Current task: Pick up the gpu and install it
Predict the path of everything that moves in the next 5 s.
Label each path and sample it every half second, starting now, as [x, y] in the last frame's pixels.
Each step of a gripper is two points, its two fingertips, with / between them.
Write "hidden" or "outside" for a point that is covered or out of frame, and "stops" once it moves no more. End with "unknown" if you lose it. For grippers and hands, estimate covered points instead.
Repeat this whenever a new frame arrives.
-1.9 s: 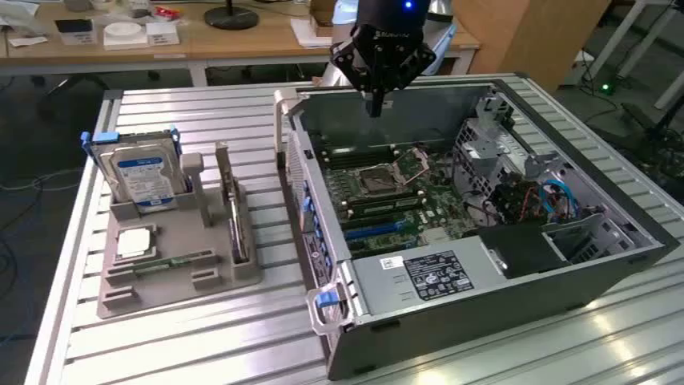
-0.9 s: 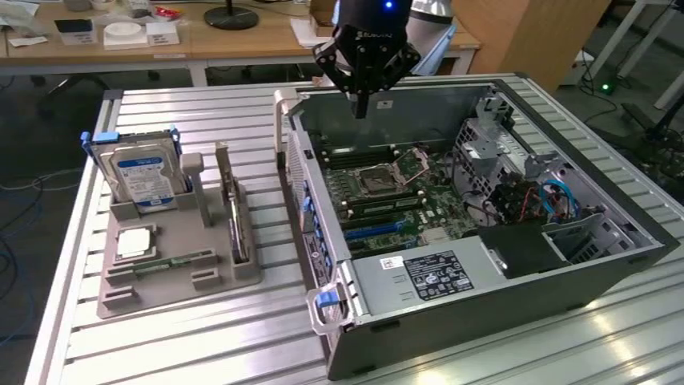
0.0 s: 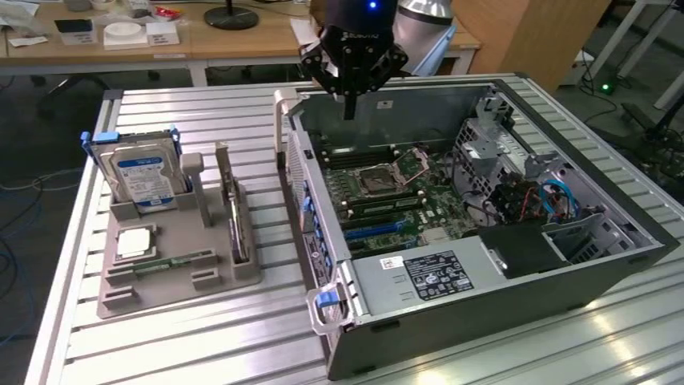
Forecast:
gripper: [346, 116]/[346, 116] [339, 117]/[339, 117] [333, 118]/[332, 118] [327, 119]/[327, 119] [322, 119]/[322, 119] [315, 120]/[315, 120] [309, 121]/[309, 121] [302, 122]/[301, 122] [292, 123]/[292, 123] [283, 125]/[283, 125] [275, 126]/[274, 126]

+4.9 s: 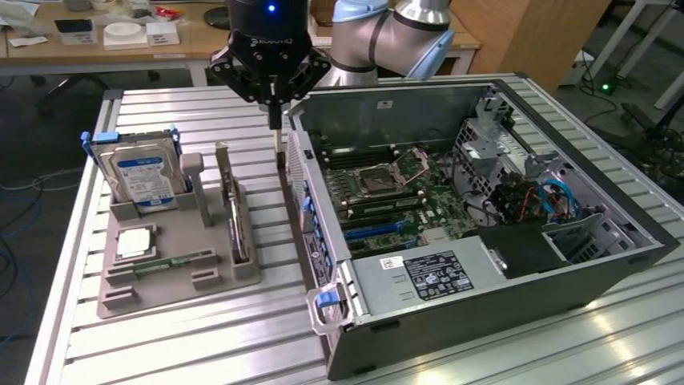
gripper: [276, 126]/[276, 126] [269, 127]/[269, 127] [259, 128]/[259, 128] [254, 129]/[254, 129] [249, 130]/[249, 130] [243, 131]/[243, 131] [237, 132]/[237, 132] [231, 133]/[231, 133] [225, 134]/[225, 134] [218, 135]/[218, 135] [212, 136]/[212, 136]

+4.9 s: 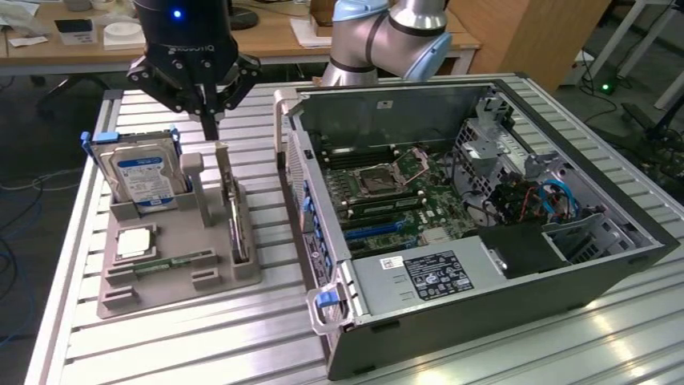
gripper: [213, 136]/[213, 136] [212, 136]/[212, 136] [212, 136]/[212, 136] [212, 136]/[212, 136] [217, 136]/[207, 137] [229, 135]/[195, 137] [235, 134]/[187, 138] [236, 138]/[188, 144] [236, 142]/[189, 148] [237, 145]/[190, 152] [237, 150]/[191, 157]

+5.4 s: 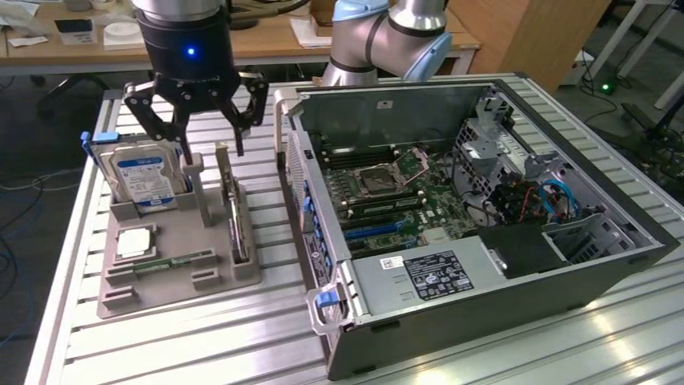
gripper: [238, 153]/[192, 160] [238, 157]/[193, 164] [239, 161]/[194, 169] [239, 166]/[195, 174] [240, 171]/[196, 179] [241, 176]/[198, 183] [241, 180]/[199, 188] [242, 184]/[200, 192] [243, 186]/[201, 194] [243, 189]/[202, 197] [244, 192]/[203, 200]

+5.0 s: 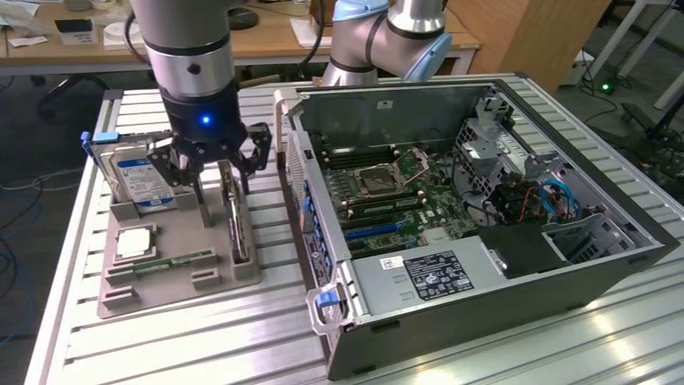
gripper: [244, 192]/[203, 200] [244, 194]/[203, 202] [244, 197]/[204, 205] [245, 200]/[205, 208] [245, 202]/[206, 210] [245, 205]/[206, 213] [246, 207]/[207, 215] [246, 208]/[207, 216] [246, 208]/[207, 216] [246, 211]/[208, 219] [247, 214]/[209, 222]

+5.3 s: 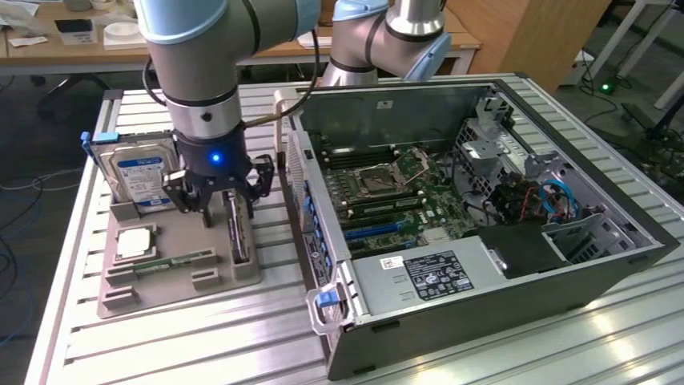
gripper: [249, 215]/[211, 223] [250, 218]/[213, 225] [250, 219]/[213, 226] [248, 220]/[216, 226] [247, 220]/[216, 226] [245, 223]/[219, 228] [245, 223]/[220, 228] [243, 224]/[223, 228] stops

